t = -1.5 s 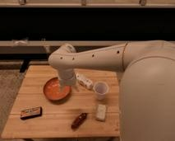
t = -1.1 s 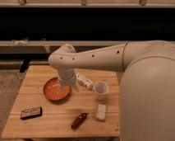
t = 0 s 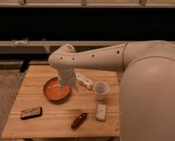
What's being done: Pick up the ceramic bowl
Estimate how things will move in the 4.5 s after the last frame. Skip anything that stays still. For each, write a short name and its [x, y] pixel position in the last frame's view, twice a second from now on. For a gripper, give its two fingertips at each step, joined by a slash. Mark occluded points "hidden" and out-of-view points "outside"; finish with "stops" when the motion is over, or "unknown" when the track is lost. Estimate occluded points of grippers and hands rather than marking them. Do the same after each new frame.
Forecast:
orange ceramic bowl: [57, 90] [57, 90] [57, 90] [57, 90] [57, 90] [57, 90] [57, 89] [57, 88] [57, 86] [57, 84]
robot's right gripper: [61, 93]/[78, 92] [61, 93]/[78, 92] [61, 94]/[77, 92] [59, 93]/[74, 92] [60, 92]/[74, 91] [63, 91]/[75, 91] [69, 91]/[71, 91] [69, 88]/[70, 88] [69, 86]/[70, 86] [69, 84]/[70, 84]

